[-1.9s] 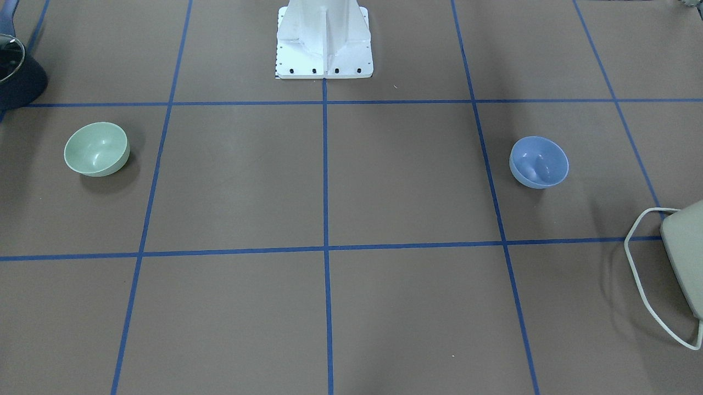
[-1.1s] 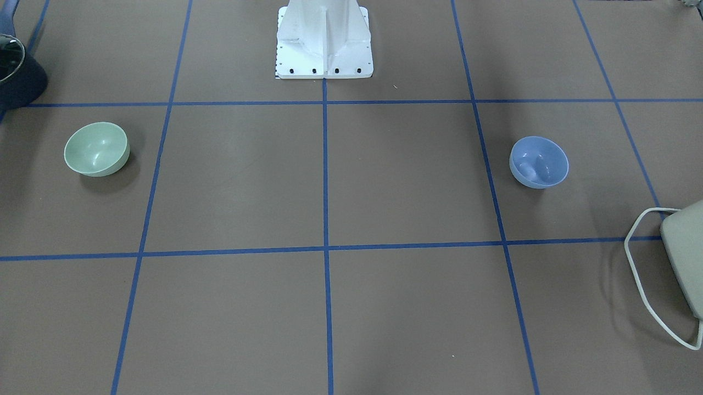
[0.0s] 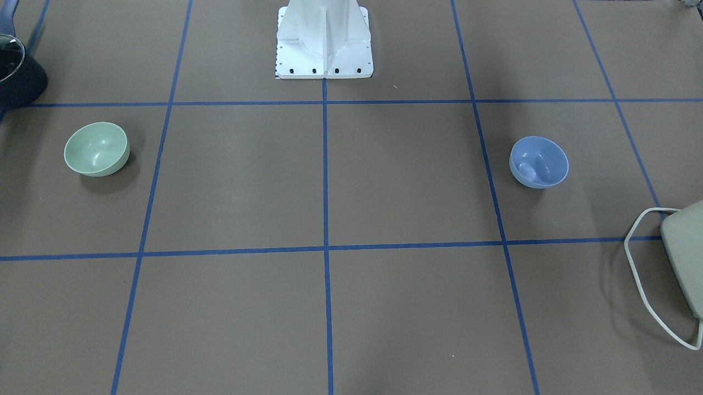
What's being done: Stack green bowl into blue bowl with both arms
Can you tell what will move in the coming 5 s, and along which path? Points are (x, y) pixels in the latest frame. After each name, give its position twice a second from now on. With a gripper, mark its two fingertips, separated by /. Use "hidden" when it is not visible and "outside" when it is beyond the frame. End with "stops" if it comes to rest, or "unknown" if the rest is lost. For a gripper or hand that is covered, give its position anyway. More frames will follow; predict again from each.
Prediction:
blue bowl: (539, 162) (539, 162) (539, 162) (539, 162) (539, 162) (511, 161) (482, 159) (441, 160) (377, 166) (345, 171) (323, 174)
robot's left gripper: outside outside (666, 165)/(626, 150) (611, 175)/(573, 166) (582, 175)/(557, 168) (563, 172)/(562, 172) (529, 161)/(528, 161) (446, 169)/(445, 168) (373, 177)/(372, 177) (357, 181)/(355, 181) (353, 180)/(351, 179)

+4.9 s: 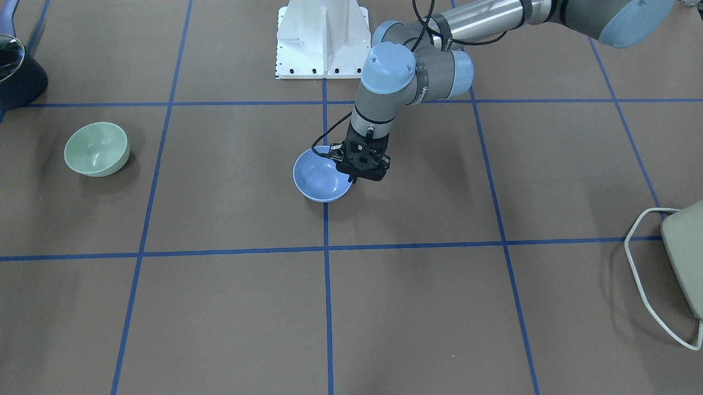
robot's left gripper: (353, 180)/(352, 179) (353, 180)/(352, 180) (363, 180)/(339, 174) (425, 179)/(384, 168) (583, 189)/(534, 175) outside outside outside outside outside outside
robot's right gripper: outside outside outside outside (37, 170)/outside (66, 148)/(22, 158) (74, 144)/(30, 153) (74, 148)/(39, 156) (84, 150)/(57, 157) (77, 153)/(71, 155) (79, 155)/(76, 156)

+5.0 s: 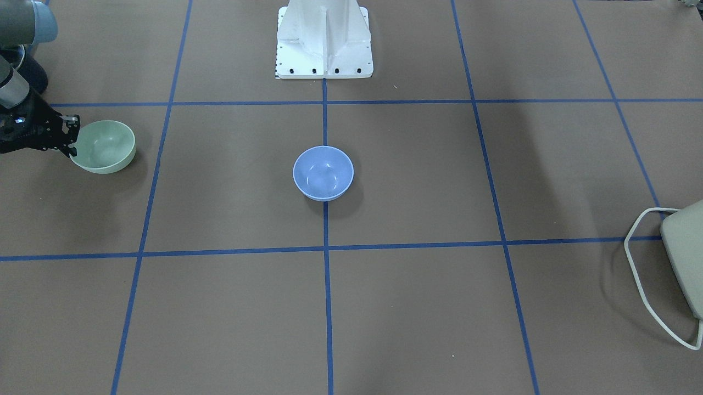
green bowl: (103, 147) (167, 150) (232, 153) (278, 158) (322, 162) (322, 165) (321, 168) (323, 169) stops
robot's right gripper: (78, 155)/(76, 156) (109, 167)/(107, 168) (195, 164)/(193, 165) (278, 157)/(276, 157) (295, 165)/(293, 165) (292, 172)/(290, 172) (294, 171)/(292, 171) (297, 171)/(295, 171) (303, 178)/(282, 179) (255, 209)/(210, 213) (74, 239)/(18, 249)

